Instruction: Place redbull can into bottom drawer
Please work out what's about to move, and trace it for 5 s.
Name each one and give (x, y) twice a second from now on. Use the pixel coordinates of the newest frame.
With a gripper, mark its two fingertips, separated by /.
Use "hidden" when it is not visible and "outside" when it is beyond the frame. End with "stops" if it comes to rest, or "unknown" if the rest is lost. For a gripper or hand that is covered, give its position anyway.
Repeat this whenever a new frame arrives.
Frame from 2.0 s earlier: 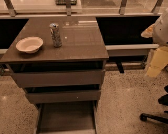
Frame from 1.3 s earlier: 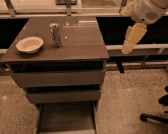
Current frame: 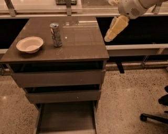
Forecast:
silver Red Bull can: (56, 35) (56, 35) (56, 35) (56, 35) (56, 35) (56, 35) (56, 35) (56, 35) (56, 35) (55, 35) (50, 33)
robot gripper with yellow fingers: (106, 40)/(109, 2) (86, 35)/(93, 1) (67, 32)/(76, 2) (52, 31)/(64, 4) (48, 32)/(62, 9) (45, 34)/(61, 13) (44, 37)/(60, 16) (44, 38)/(60, 17) (45, 36)/(57, 20) (46, 32)/(52, 23) (42, 28)/(47, 20)

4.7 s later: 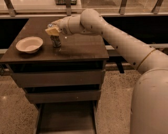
silver Red Bull can: (54, 36) (48, 32) (47, 45) (47, 53) (48, 70) (48, 80) (48, 82) (52, 93) (56, 103) (65, 107) (74, 112)
robot gripper with yellow fingers: (46, 31)/(51, 24) (40, 26)/(45, 18) (39, 39)/(42, 30) (39, 48)/(42, 39) (41, 67)/(45, 58) (42, 78)/(45, 68) (41, 81)/(44, 71) (46, 93)/(48, 83) (50, 104)/(52, 94) (59, 109)/(60, 99) (69, 115)/(70, 105)

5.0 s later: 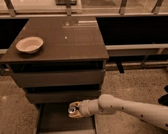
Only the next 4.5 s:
silver Red Bull can: (74, 112) (78, 112) (82, 112) (85, 112) (87, 111) (89, 117) (88, 120) (87, 120) stops
robot gripper with yellow fingers: (69, 115)/(70, 105) (74, 115)/(74, 106) (78, 115)/(78, 106) (82, 115)/(81, 106) (83, 115)/(83, 106) (86, 120)/(86, 112) (85, 122)/(85, 114) (84, 123)/(84, 115) (83, 123)/(83, 115) (87, 130)/(85, 110)

